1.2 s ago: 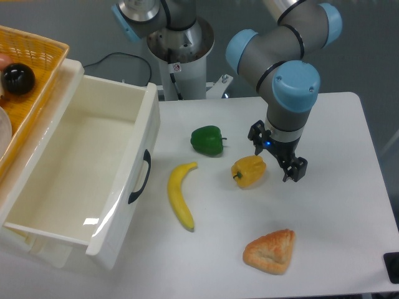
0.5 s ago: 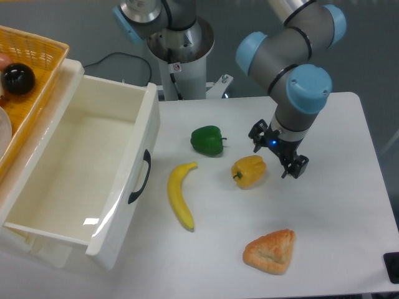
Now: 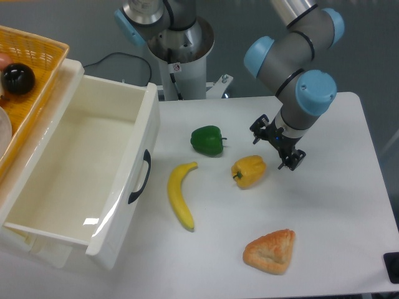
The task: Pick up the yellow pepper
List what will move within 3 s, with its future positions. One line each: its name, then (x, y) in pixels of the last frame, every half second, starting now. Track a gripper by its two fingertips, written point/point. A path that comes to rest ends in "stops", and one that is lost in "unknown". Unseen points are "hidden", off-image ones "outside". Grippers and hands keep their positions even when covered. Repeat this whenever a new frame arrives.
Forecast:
yellow bell pepper: (249, 171) (249, 171) (249, 171) (248, 171) (249, 171) (264, 170) (278, 168)
gripper: (280, 165)/(257, 142) (272, 168)/(251, 146) (267, 173)/(246, 150) (260, 175)/(240, 153) (254, 174)/(245, 164) (264, 177)/(258, 171) (282, 169)/(276, 163)

